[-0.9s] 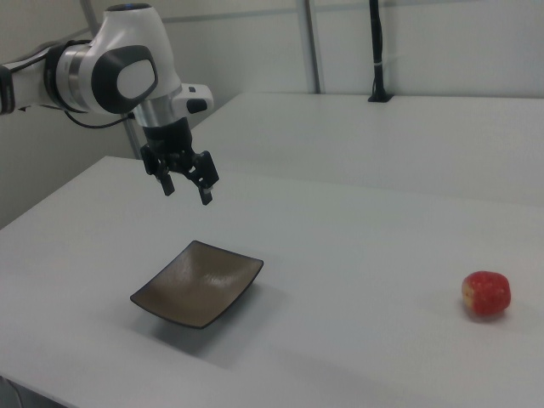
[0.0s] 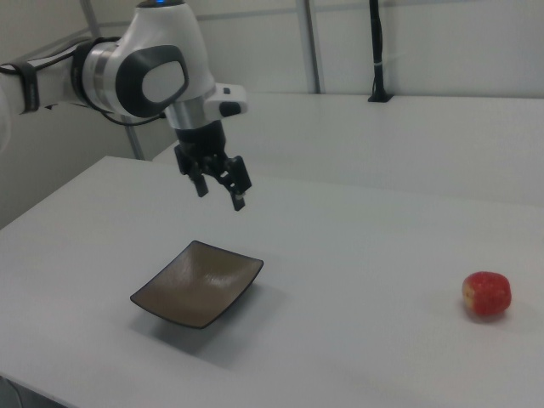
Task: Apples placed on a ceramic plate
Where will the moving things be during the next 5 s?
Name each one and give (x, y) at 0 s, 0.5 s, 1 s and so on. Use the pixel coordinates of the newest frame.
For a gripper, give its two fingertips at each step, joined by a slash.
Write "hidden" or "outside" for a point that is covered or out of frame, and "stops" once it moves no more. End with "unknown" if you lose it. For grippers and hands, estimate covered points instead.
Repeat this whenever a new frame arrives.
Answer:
gripper: (240, 208)/(207, 196) (323, 225)/(293, 203) (402, 255)/(389, 219) (464, 280)/(453, 239) (494, 295)/(480, 254) (506, 307)/(490, 266) (501, 302)/(486, 263) (491, 303)/(475, 265) (493, 302)/(476, 265) (494, 307)/(477, 272) (495, 304)/(482, 277)

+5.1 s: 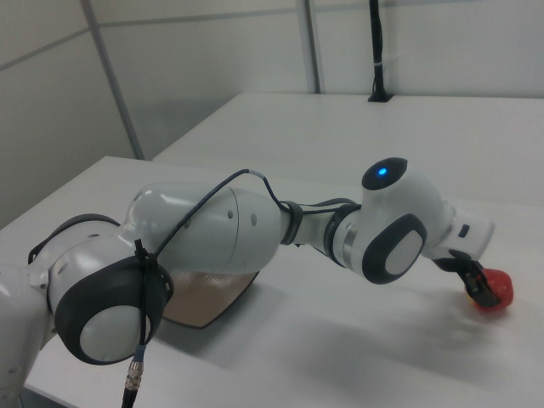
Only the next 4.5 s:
red apple: (490, 290) (436, 255) (382, 221) (316, 232) (248, 253) (197, 270) (196, 275) (196, 280) (202, 279) (203, 278)
gripper: (496, 303)/(482, 276) (470, 253)/(455, 228) (393, 226)/(379, 205) (316, 220)/(302, 203) (242, 230)/(227, 218) (217, 242)/(196, 228) (216, 241)/(196, 228) (204, 239)/(183, 229) (193, 230)/(162, 226) (213, 227)/(179, 217)

